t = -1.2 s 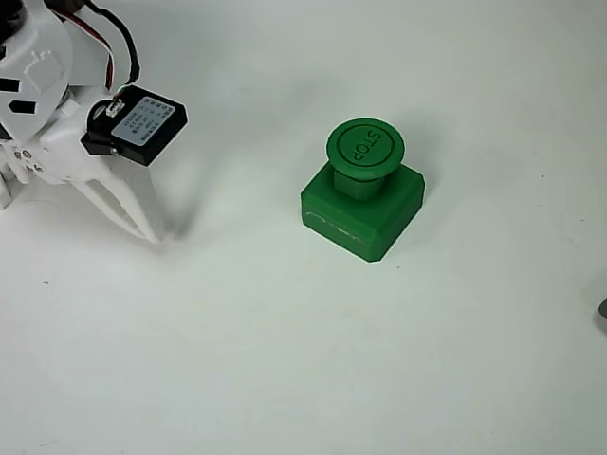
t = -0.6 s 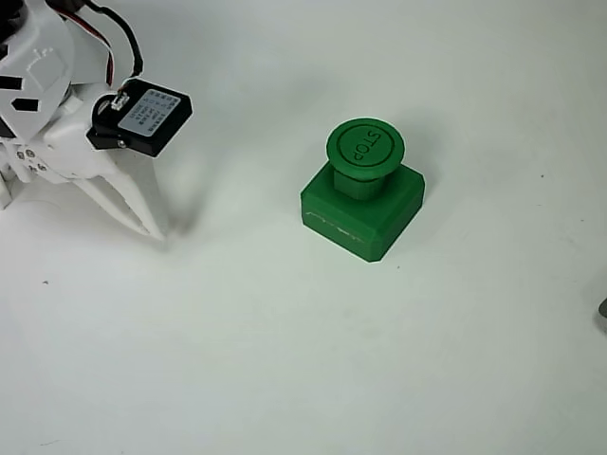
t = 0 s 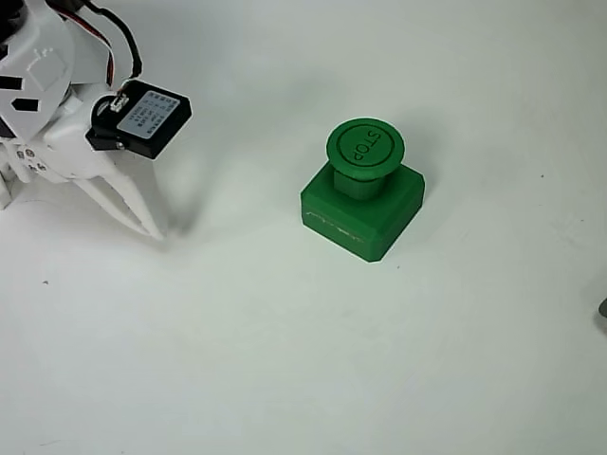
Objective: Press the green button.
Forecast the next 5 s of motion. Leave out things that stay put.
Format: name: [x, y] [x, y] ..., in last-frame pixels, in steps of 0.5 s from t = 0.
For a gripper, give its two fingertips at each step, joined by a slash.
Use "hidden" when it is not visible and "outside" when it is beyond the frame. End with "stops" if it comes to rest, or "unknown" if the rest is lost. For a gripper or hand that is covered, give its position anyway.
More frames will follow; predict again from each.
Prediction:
green stop button: [363, 191] [363, 191] [363, 191] [365, 192] [368, 193] [372, 195] [376, 194] [382, 191] stops
white gripper: [150, 235]/[163, 238] [212, 192]/[226, 195] [273, 149]/[289, 153] [318, 126]/[335, 130] [336, 134]/[353, 138] [355, 141]/[371, 145] [372, 144]/[389, 147] [388, 139]/[405, 142] [351, 122]/[368, 126] [292, 111]/[308, 114] [255, 126]/[270, 125]

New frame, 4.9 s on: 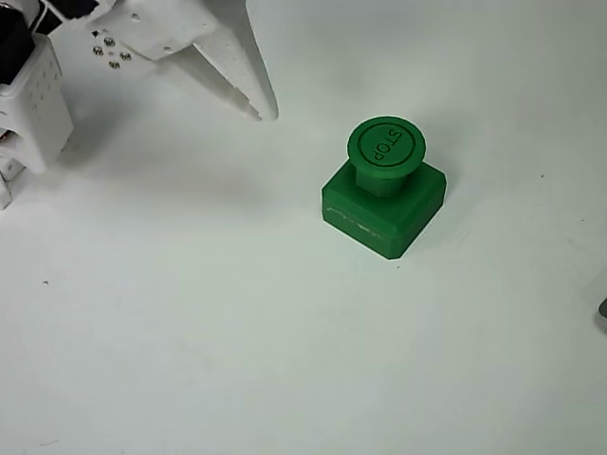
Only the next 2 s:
white gripper: [259, 119]/[274, 119] [237, 151]/[251, 146] [223, 191]/[237, 189] [171, 227]/[186, 229] [155, 227]/[170, 229]

